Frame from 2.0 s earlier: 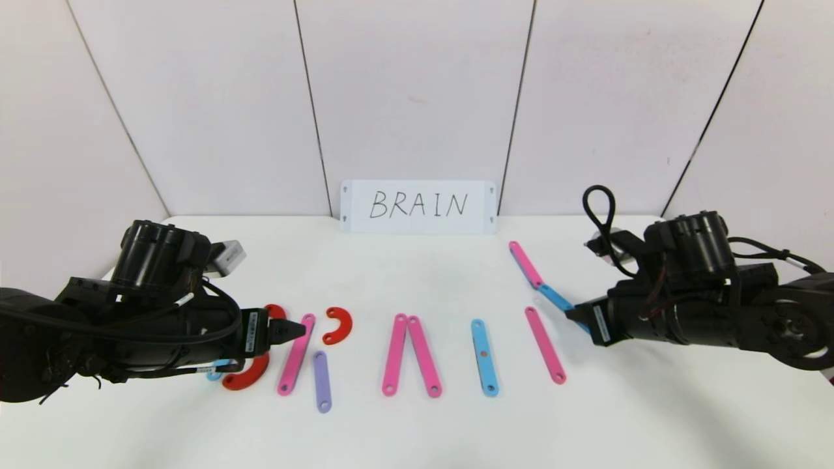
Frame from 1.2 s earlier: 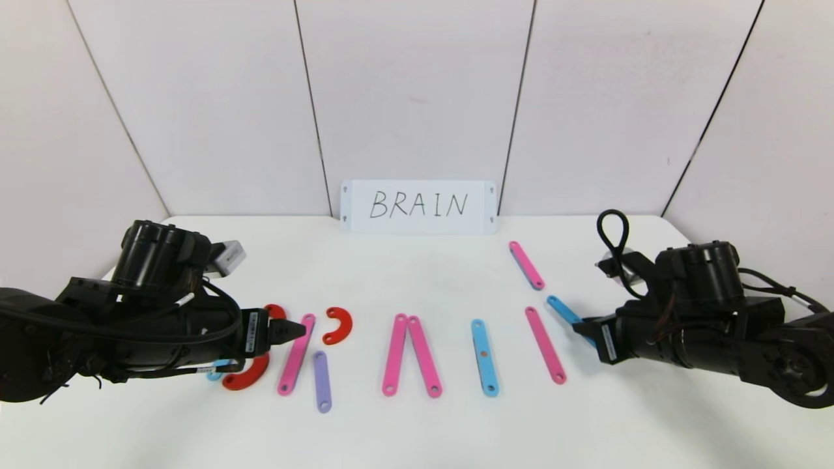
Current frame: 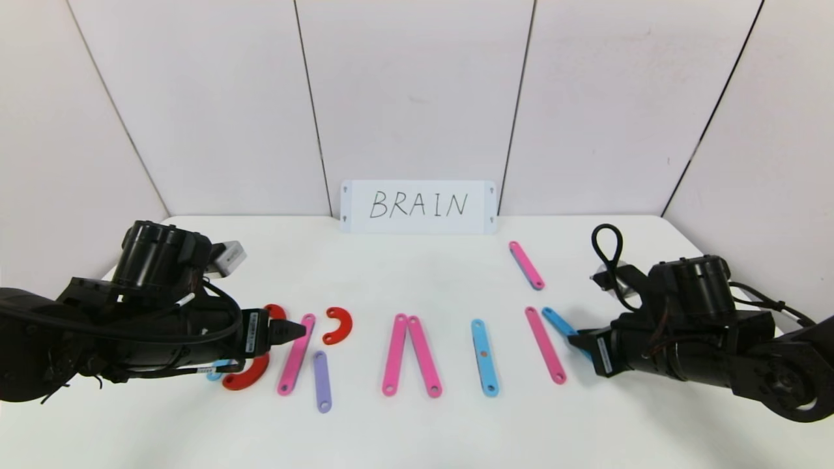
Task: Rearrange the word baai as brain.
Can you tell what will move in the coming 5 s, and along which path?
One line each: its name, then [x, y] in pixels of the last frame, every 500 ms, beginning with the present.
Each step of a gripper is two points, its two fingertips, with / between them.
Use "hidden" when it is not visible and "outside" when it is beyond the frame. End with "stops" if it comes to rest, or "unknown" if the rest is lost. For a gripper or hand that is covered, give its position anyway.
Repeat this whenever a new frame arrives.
pink plastic strip: [526, 264] [526, 264] [526, 264] [526, 264] [526, 264] [526, 264] [526, 264] [526, 264] [524, 266] [535, 276] [565, 296]
robot's right gripper: [577, 337]/[583, 335] [574, 337]/[580, 334] [572, 335]/[578, 332] [562, 339]/[593, 328] [554, 334]/[600, 320] [542, 313]/[592, 298] [519, 268]/[567, 256] [506, 268]/[546, 260] [521, 268]/[531, 266] [532, 262]/[539, 261] [565, 281]/[573, 280]

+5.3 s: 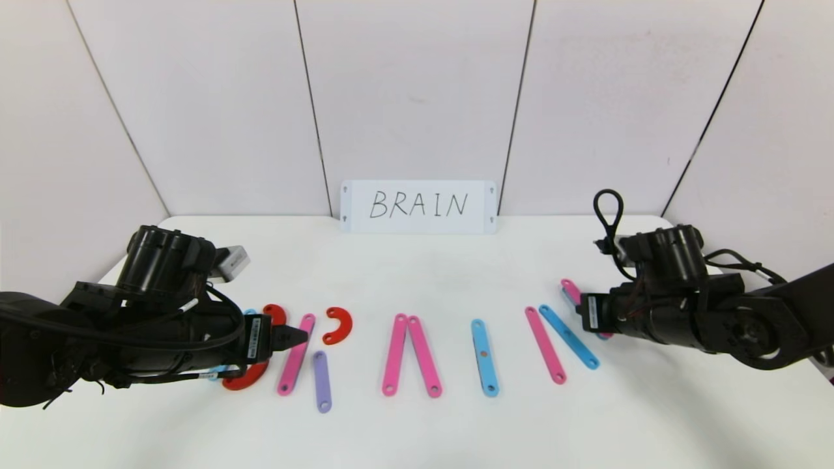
pink plastic strip: [585, 309] [593, 322] [592, 329] stops
robot's left gripper: [243, 338]/[301, 337] [243, 339]/[301, 337] [243, 338]/[301, 337] [244, 339]/[301, 337] [243, 338]/[301, 337] [236, 314]/[294, 313] [166, 304]/[233, 316] [16, 391]/[96, 432] outside outside outside
robot's right gripper: [584, 307]/[592, 308] [591, 321]/[600, 322] [590, 326]/[603, 328] [574, 317]/[623, 323] [572, 307]/[630, 314] [595, 292]/[656, 295] [683, 311]/[760, 312] outside outside outside outside

